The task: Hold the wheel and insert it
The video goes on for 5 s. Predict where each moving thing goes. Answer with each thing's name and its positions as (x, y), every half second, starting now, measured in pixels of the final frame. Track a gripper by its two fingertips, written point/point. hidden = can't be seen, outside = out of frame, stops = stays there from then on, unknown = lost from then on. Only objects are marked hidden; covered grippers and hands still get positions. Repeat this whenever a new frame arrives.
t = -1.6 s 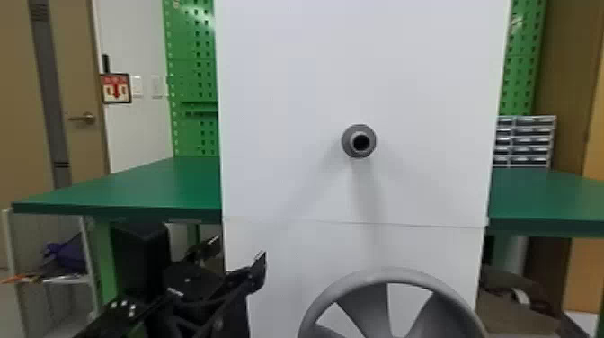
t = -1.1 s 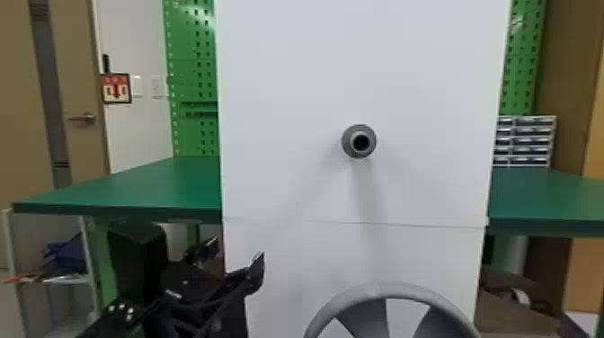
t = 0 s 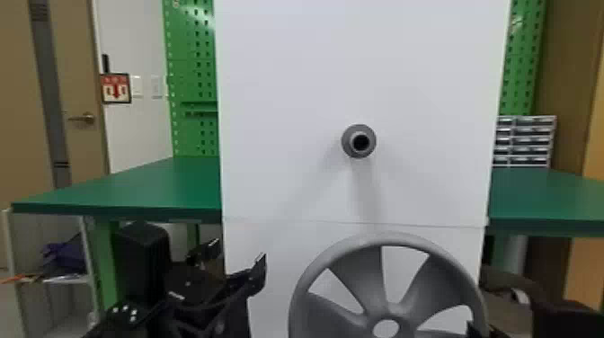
gray five-spoke wheel: (389, 320) (394, 294) (398, 267) (391, 236) (385, 201) (382, 182) (379, 166) (376, 152) (367, 141) (359, 136) (362, 134)
robot's left gripper: (232, 242)/(273, 255) (235, 243)/(276, 256) (239, 244)/(279, 258) (241, 245)/(281, 259) (241, 246)/(282, 260) (241, 247)/(281, 261) stops
robot's right gripper: (470, 322)/(477, 323) (470, 298)/(478, 299) (480, 268)/(488, 268) (471, 241)/(478, 241) (467, 206)/(474, 206) (465, 188)/(472, 188) (472, 164)/(479, 164) (464, 155)/(472, 155) (453, 147)/(460, 147) (447, 143)/(454, 143) (451, 142)/(459, 142)

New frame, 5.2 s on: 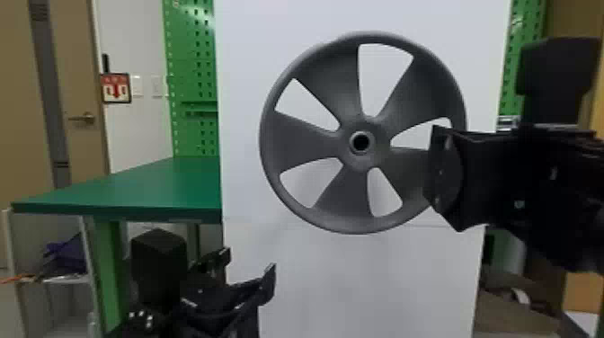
robot's right gripper: (451, 141)/(459, 141) (447, 141)/(455, 141) (448, 142)/(455, 142) (449, 142)/(456, 142) (454, 139)/(460, 140) (449, 141)/(455, 141) (443, 145)/(449, 145) (439, 144)/(445, 145) (436, 143)/(442, 143) (431, 144)/(437, 144) (436, 140)/(442, 140)

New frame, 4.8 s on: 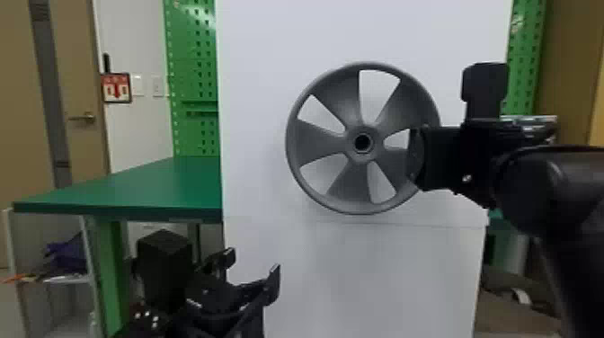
robot's left gripper: (246, 251)/(286, 266) (247, 251)/(287, 266) (246, 252)/(286, 267) (246, 252)/(286, 268) (244, 254)/(284, 269) (242, 255)/(282, 270) (238, 255)/(278, 269) (232, 254)/(272, 268) stops
robot's right gripper: (434, 141)/(440, 142) (437, 139)/(443, 139) (427, 140)/(449, 141) (416, 142)/(464, 144) (413, 141)/(461, 144) (418, 145)/(470, 148) (437, 182)/(493, 187) (444, 237)/(503, 243) (447, 279)/(508, 286) (451, 303)/(515, 311) (455, 305)/(519, 314)

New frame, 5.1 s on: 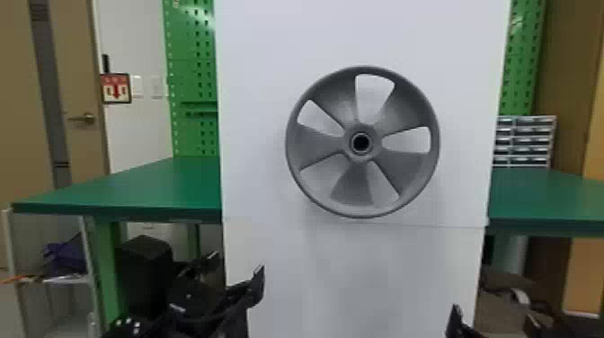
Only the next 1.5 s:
robot's left gripper: (231, 254)/(271, 267) (231, 253)/(271, 266) (233, 248)/(273, 262) (232, 235)/(273, 249)

